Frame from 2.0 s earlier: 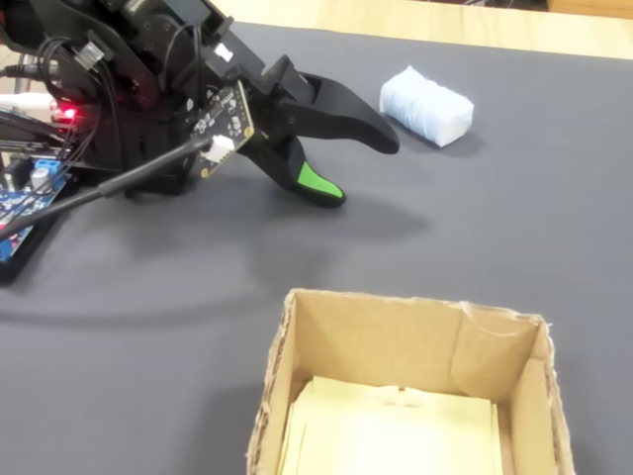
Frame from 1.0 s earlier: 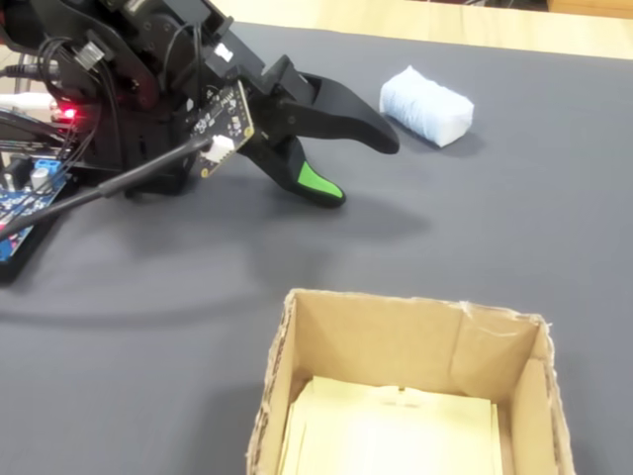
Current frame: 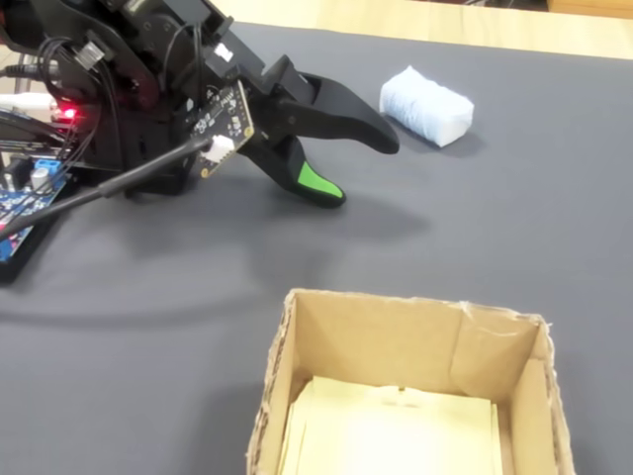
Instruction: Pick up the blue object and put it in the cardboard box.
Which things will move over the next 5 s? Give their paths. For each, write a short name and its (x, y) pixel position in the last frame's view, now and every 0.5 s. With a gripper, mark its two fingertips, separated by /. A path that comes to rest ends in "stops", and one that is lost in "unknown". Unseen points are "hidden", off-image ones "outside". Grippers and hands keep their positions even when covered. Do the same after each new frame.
light blue wrapped block: (426, 107) (426, 107) (426, 107) (426, 107) (426, 107) (426, 107) (426, 107) (432, 107) (450, 106) (456, 106) (455, 107)
black robot gripper: (342, 200)/(396, 148) (342, 200)/(396, 148) (342, 200)/(396, 148) (345, 181)/(396, 125) (341, 153)/(379, 89) (379, 109)/(417, 45) (395, 119)/(437, 67) (410, 121)/(446, 84) (431, 103)/(448, 82) (442, 91)/(460, 67) (426, 104)/(469, 63)

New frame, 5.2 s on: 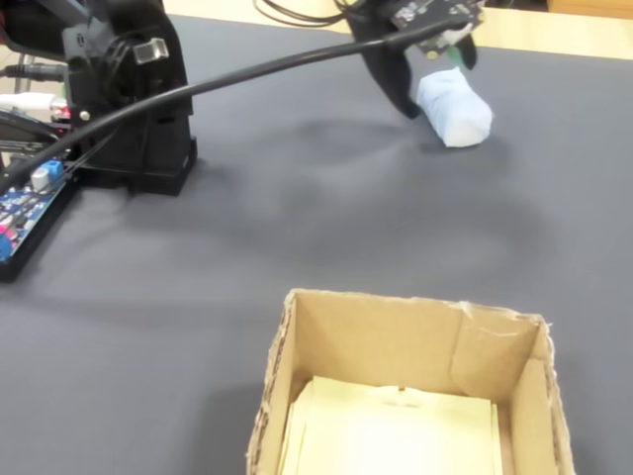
light blue wrapped block: (455, 107) (461, 104) (473, 98) (474, 94) (455, 98) (451, 141) (451, 291) (433, 441) (421, 440) (408, 438) (401, 437)
black robot gripper: (415, 114)/(471, 66) (437, 121)/(491, 77) (454, 123)/(504, 78) (454, 126)/(504, 78) (420, 135)/(480, 83) (395, 177)/(467, 135) (389, 260)/(454, 221) (383, 296)/(428, 247) (374, 253)/(421, 201) (365, 210)/(413, 154) (353, 187)/(404, 132)

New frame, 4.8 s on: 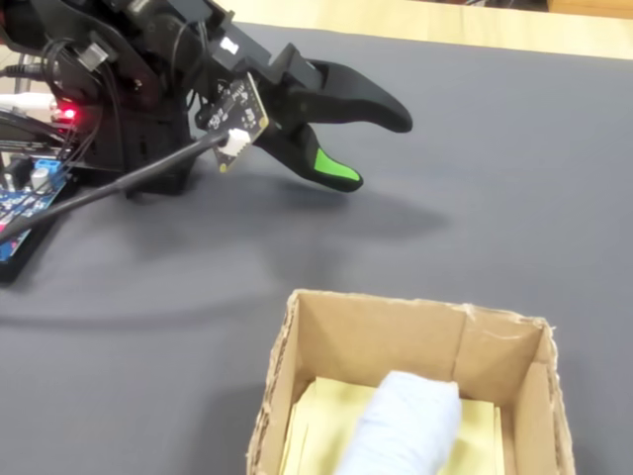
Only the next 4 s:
black robot gripper: (359, 184)/(408, 127) (344, 192)/(397, 141) stops

